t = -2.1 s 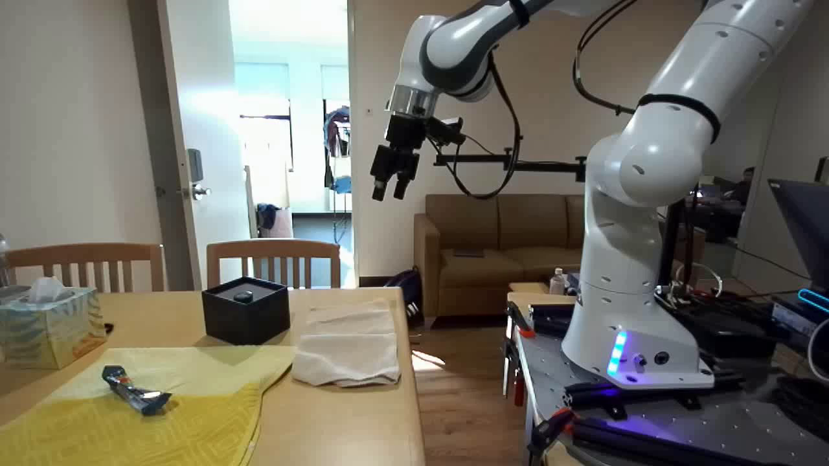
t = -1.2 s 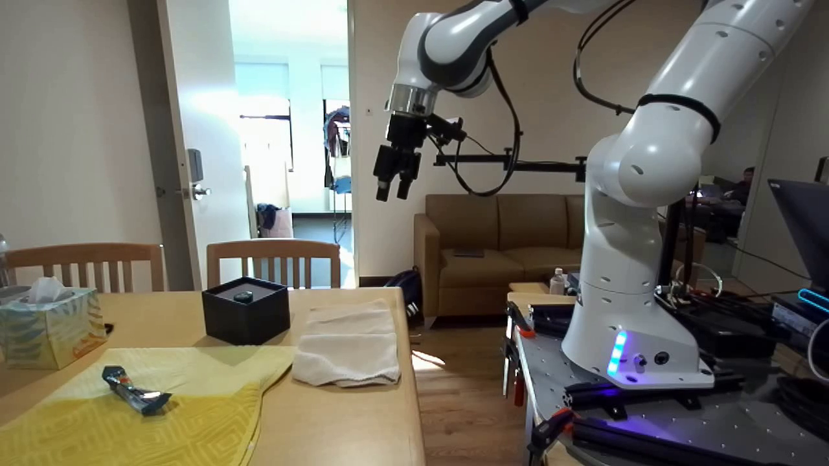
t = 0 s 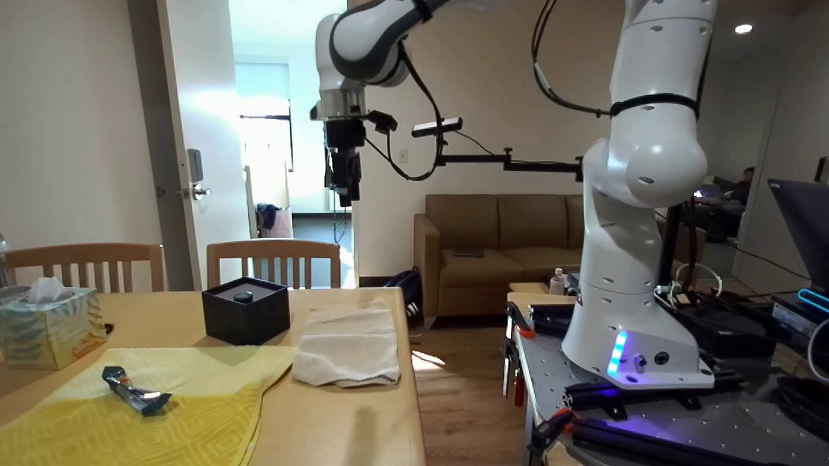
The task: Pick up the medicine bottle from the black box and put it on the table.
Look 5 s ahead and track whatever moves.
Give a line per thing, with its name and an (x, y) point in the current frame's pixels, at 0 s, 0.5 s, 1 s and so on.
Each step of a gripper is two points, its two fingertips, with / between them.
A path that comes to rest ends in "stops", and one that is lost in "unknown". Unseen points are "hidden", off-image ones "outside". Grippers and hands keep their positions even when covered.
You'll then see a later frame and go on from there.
gripper: (356, 200)/(347, 206) (327, 221)/(318, 229) (314, 222)/(307, 228) (308, 214)/(301, 219) (293, 209)/(289, 215) (281, 216)/(280, 219) (264, 232)/(262, 237) (248, 245)/(246, 255) (241, 245)/(239, 255) (243, 245)/(240, 255) (254, 252)/(253, 259)

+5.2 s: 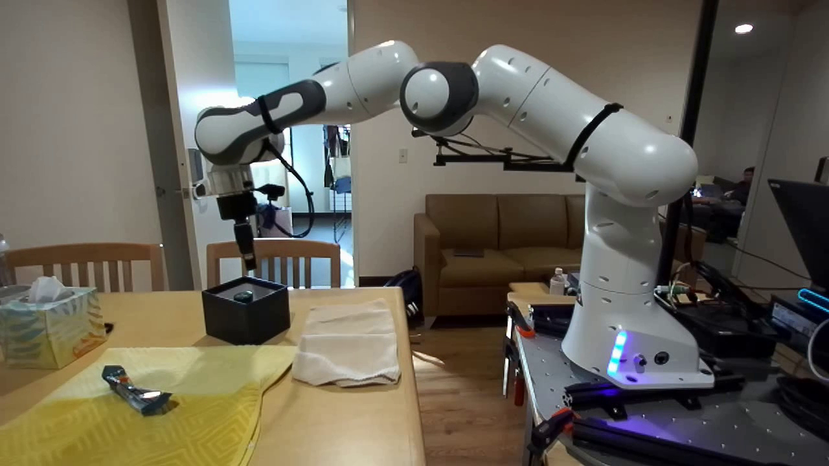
green medicine bottle: (245, 315) (245, 315) (245, 315) (245, 315) (245, 315) (245, 315) (243, 309) (238, 297) (228, 275) (231, 271) (262, 290)
gripper: (253, 263)/(253, 269) (250, 288)/(251, 296) (250, 294)/(250, 302) (243, 291)/(244, 300) (248, 297)/(249, 307) (251, 307)/(252, 313) (250, 305)/(251, 312) (246, 288)/(247, 293) (235, 263)/(236, 268) (237, 259)/(237, 264) (266, 275)/(268, 281)

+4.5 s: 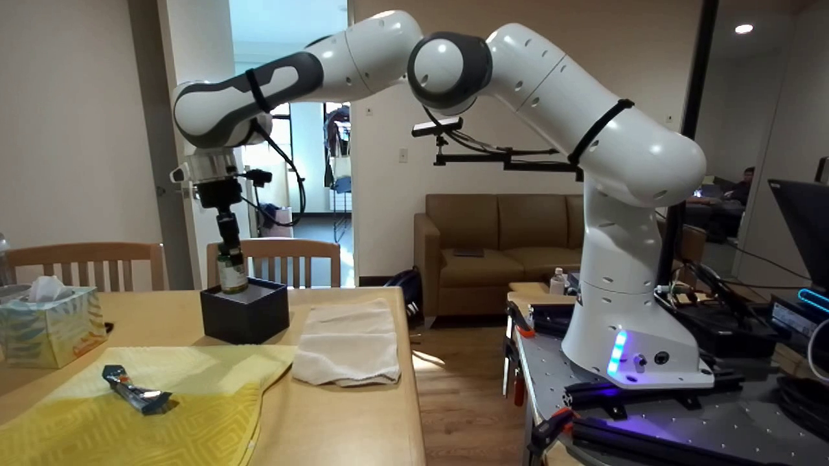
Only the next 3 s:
green medicine bottle: (232, 271) (265, 291) (304, 330) (321, 337) stops
gripper: (239, 260)/(239, 265) (269, 278)/(271, 284) (308, 321)/(315, 329) (326, 325)/(337, 335) (337, 329)/(354, 344) (335, 324)/(352, 339) (319, 295)/(335, 310)

